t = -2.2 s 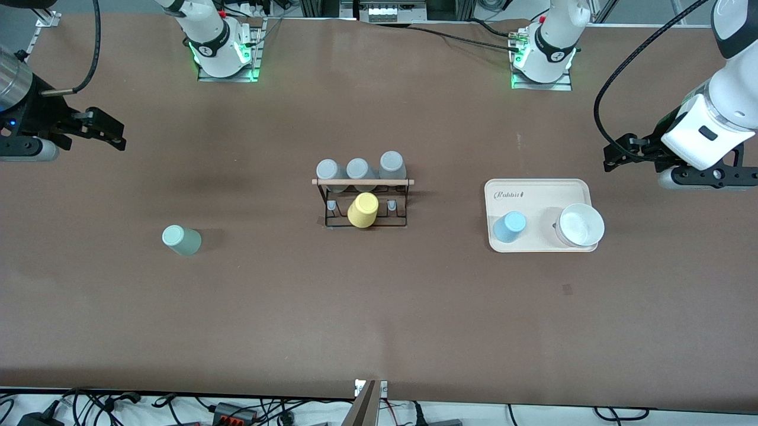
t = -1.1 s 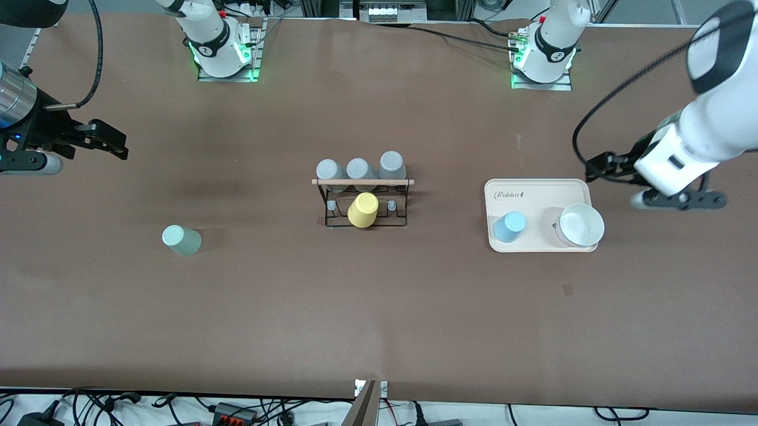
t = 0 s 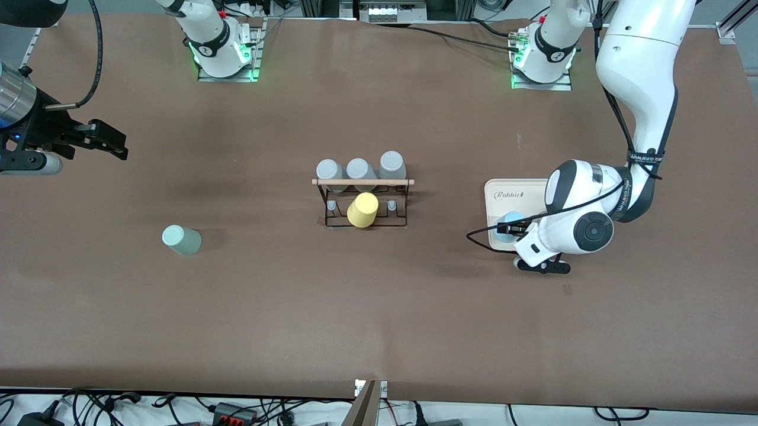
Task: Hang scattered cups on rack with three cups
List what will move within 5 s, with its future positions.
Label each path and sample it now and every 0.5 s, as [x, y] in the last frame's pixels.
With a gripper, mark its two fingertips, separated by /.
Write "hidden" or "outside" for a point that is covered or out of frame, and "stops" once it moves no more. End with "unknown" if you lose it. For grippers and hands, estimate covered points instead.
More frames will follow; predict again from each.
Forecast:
light blue cup: [509, 226] [510, 226] [511, 226] [498, 231] [458, 228] [407, 206] [394, 203] [393, 208] stops
pale green cup: [181, 239] [181, 239] [181, 239] [181, 239] [181, 239] [181, 239] [181, 239] [182, 240] [183, 241] [221, 230] [262, 218]
robot's left gripper: [503, 229]/[535, 231] [503, 226]/[533, 229] [508, 227]/[529, 229] [499, 233]/[520, 235] [453, 233]/[476, 231] [398, 206]/[420, 202] [387, 200]/[409, 197] [392, 217]/[426, 213] [502, 226]/[544, 218] [545, 199]/[589, 193] [553, 185]/[598, 182]
robot's right gripper: [75, 155]/[124, 156] [75, 155]/[124, 156] [75, 155]/[124, 156] [75, 155]/[124, 156] [86, 164]/[133, 164] [134, 209]/[173, 209] [157, 227]/[190, 227] [158, 235]/[190, 234] [166, 237]/[188, 236] [172, 233]/[197, 232] [239, 210]/[265, 211]

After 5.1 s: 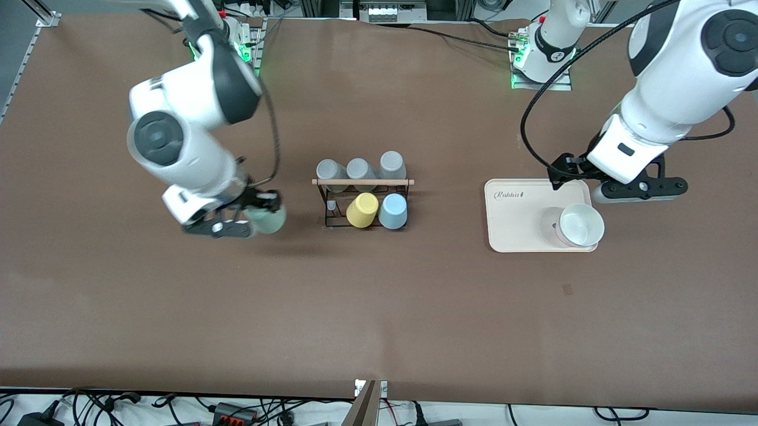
pale green cup: [267, 217] [305, 204] [329, 198] [330, 203] [332, 208] stops
robot's left gripper: [555, 186]/[600, 183] [570, 187]/[617, 185] [565, 189]/[610, 187] [576, 188]/[619, 187] [565, 181]/[609, 183] [567, 182]/[613, 185] [574, 175]/[620, 179] stops
robot's right gripper: [247, 206]/[273, 208] [298, 185]/[323, 189] [309, 190]/[334, 194] [315, 192]/[340, 196] [313, 201]/[337, 205] [319, 207]/[343, 211] [321, 205]/[346, 209] [272, 214]/[312, 215] [161, 216]/[205, 222] [82, 200]/[129, 204] [72, 158]/[120, 162]

